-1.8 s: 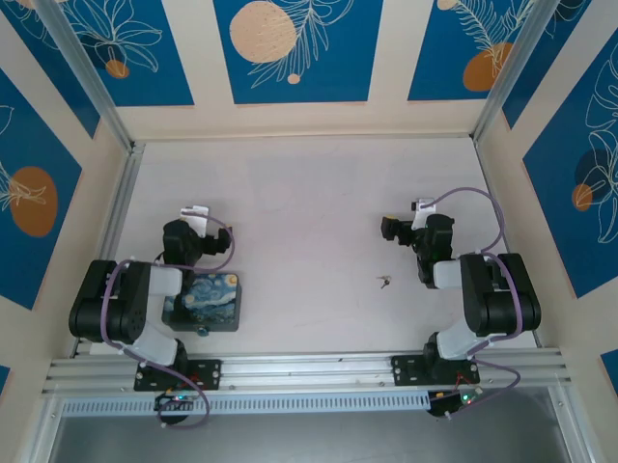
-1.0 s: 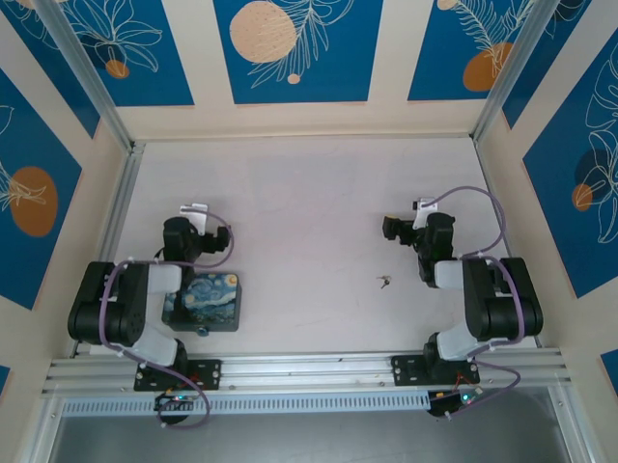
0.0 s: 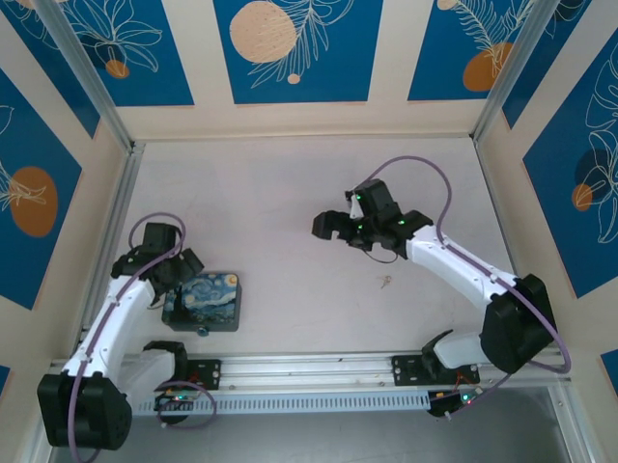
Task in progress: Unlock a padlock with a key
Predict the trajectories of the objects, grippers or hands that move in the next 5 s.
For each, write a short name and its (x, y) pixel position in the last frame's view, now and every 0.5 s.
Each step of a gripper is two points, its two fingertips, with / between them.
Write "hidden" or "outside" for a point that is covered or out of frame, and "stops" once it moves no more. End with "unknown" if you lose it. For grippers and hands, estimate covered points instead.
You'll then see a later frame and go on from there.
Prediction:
Starry Night tin box: (202, 302) (219, 297) (247, 293) (275, 288) (289, 275) (294, 257) (297, 246) stops
small blue padlock: (203, 331) (219, 327) (244, 321) (268, 314) (283, 301) (291, 284) (296, 273) stops
robot's left gripper: (155, 289)/(187, 267) (183, 294)/(212, 271) (253, 246)/(283, 228) (248, 263)/(277, 248) (257, 264)/(283, 248) (264, 252)/(289, 235) (265, 243)/(289, 225) (248, 242)/(273, 225) (241, 247)/(269, 233) stops
robot's right gripper: (322, 223)/(350, 232) (306, 242)/(336, 251) (323, 252)/(351, 265) (323, 284)/(341, 294) (320, 264)/(330, 271) (326, 228)/(335, 238) (319, 223)/(339, 246) (362, 234)/(381, 249) (387, 274)/(403, 280) (387, 274)/(398, 276) (390, 273)/(390, 273)

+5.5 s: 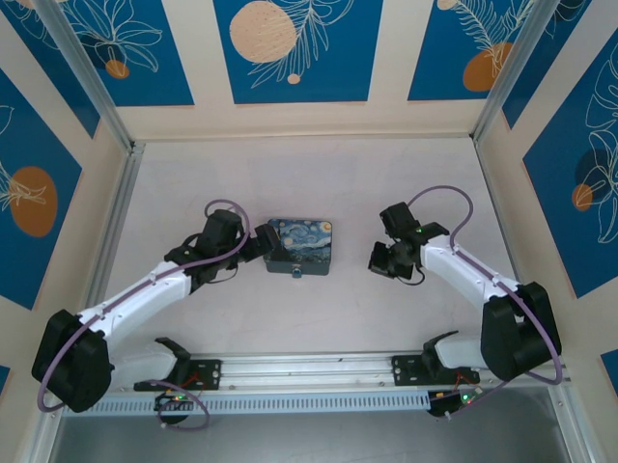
robot's left gripper: (243, 250)/(271, 236) (249, 252)/(276, 236) (251, 252)/(277, 235) (252, 249)/(278, 233) (252, 250)/(278, 233) (252, 250)/(278, 234) (253, 248)/(280, 232) stops
robot's right gripper: (385, 266)/(385, 266) (358, 259)/(358, 259) (327, 236)/(327, 236) (337, 292)/(349, 296) (346, 284)/(366, 288) (356, 295)/(377, 294) (357, 302)/(377, 299) (358, 300)/(371, 298) (362, 297)/(365, 297) (362, 290)/(362, 290) (354, 288)/(376, 290)

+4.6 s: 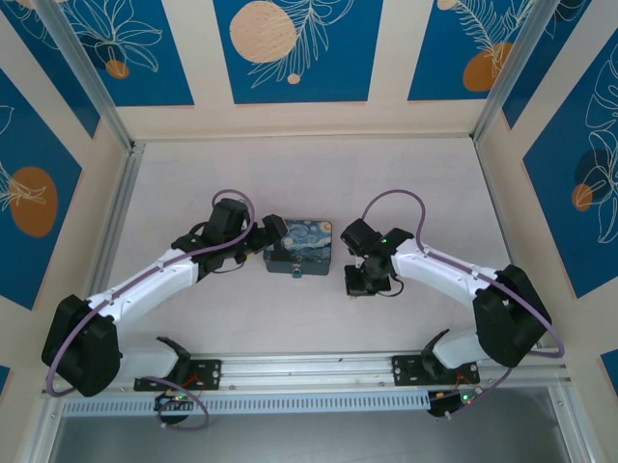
small keys on a ring: (353, 294) (361, 299) (361, 299) (360, 300) (360, 301) (360, 303) (360, 304) (358, 300) (353, 290) (349, 281) (334, 251)
robot's left gripper: (255, 245)/(281, 229) (255, 245)/(281, 229) (255, 245)/(282, 229) (256, 246)/(282, 229) (256, 245)/(282, 228) (256, 245)/(282, 228) (256, 245)/(282, 228) (256, 245)/(282, 228) (256, 244)/(282, 228) (259, 244)/(285, 228) (285, 229)/(300, 210)
robot's right gripper: (362, 287)/(362, 287) (355, 290)/(378, 293) (361, 295)/(380, 296) (361, 294)/(370, 294) (364, 293)/(366, 293) (367, 295)/(367, 295) (359, 293)/(375, 292) (362, 294)/(366, 293) (362, 290)/(362, 290) (359, 276)/(359, 276) (344, 222)/(344, 222)

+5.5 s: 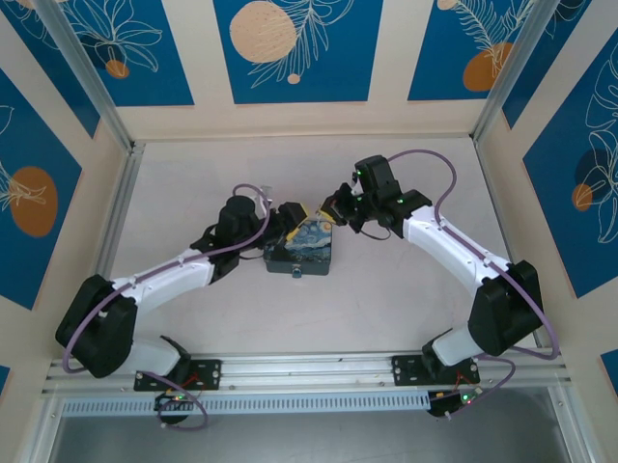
small keys on a ring: (318, 217) (317, 216) (316, 215) (315, 214) (315, 215) (320, 219) (329, 226) (333, 230) stops
robot's left gripper: (301, 223)/(309, 212) (307, 222)/(313, 213) (311, 227)/(317, 219) (314, 221)/(319, 216) (317, 217)/(318, 215) (318, 218)/(318, 218) (327, 219)/(327, 219) (331, 230)/(331, 230) stops
robot's right gripper: (328, 205)/(328, 205) (326, 202)/(326, 202) (324, 202)/(324, 202) (324, 205)/(324, 205) (324, 205)/(324, 205) (325, 200)/(330, 210) (355, 203)/(361, 211) (346, 204)/(349, 209) (336, 212)/(338, 215) (338, 214)/(340, 216) (342, 216)/(344, 219)

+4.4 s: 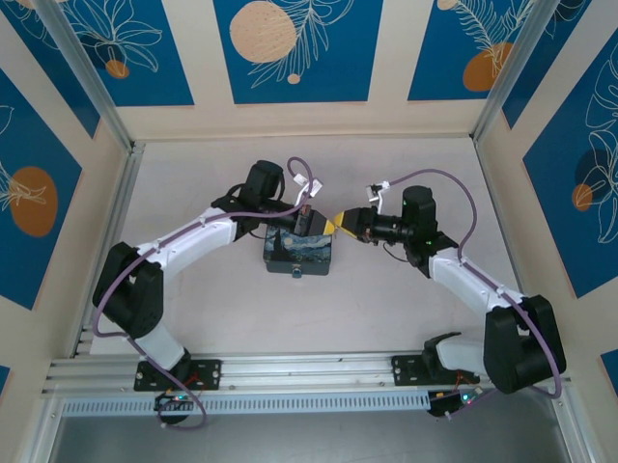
small keys on a ring: (335, 230) (336, 228) (337, 226) (336, 224) (335, 223) (336, 221) (336, 221) (338, 218) stops
robot's left gripper: (332, 229)/(332, 229) (333, 226)/(334, 226) (334, 226)/(334, 226) (335, 225)/(335, 225) (334, 225)/(334, 225) (334, 222)/(334, 222) (334, 223)/(334, 223) (335, 222)/(335, 222) (339, 220)/(339, 220) stops
robot's right gripper: (337, 214)/(339, 216) (342, 216)/(344, 219) (343, 215)/(345, 217) (339, 214)/(340, 216) (339, 214)/(339, 214) (341, 212)/(341, 212) (345, 207)/(347, 210) (350, 212)/(358, 216) (342, 221)/(354, 220) (338, 215)/(346, 214) (340, 215)/(340, 215)

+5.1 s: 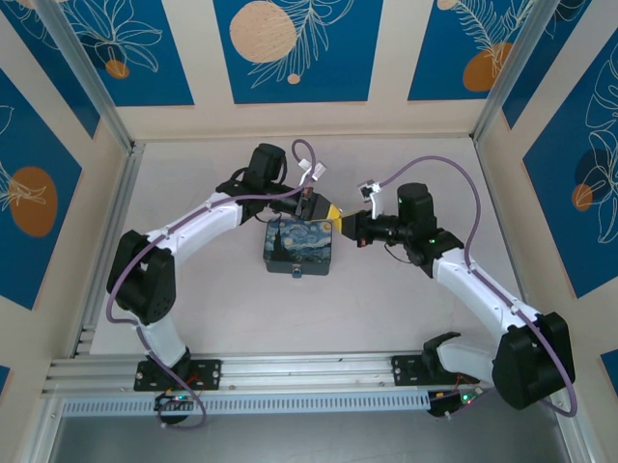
small keys on a ring: (340, 214) (341, 217) (341, 219) (338, 220) (337, 219) (336, 220) (338, 219) (348, 215) (346, 218) (327, 214) (323, 214)
robot's left gripper: (340, 216)/(340, 216) (341, 218)/(341, 218) (338, 220)/(338, 220) (335, 220)/(335, 220) (336, 218)/(337, 218) (336, 220)/(336, 220) (337, 222)/(338, 222) (320, 226)/(331, 224) (313, 219)/(320, 205) (320, 217)/(323, 206) (320, 217)/(322, 211)
robot's right gripper: (341, 215)/(341, 215) (359, 212)/(359, 212) (362, 220)/(371, 230) (358, 212)/(355, 237) (342, 196)/(334, 221) (340, 200)/(338, 206) (344, 203)/(343, 205) (359, 198)/(359, 199) (351, 202)/(351, 203) (332, 197)/(332, 198) (328, 197)/(328, 197)

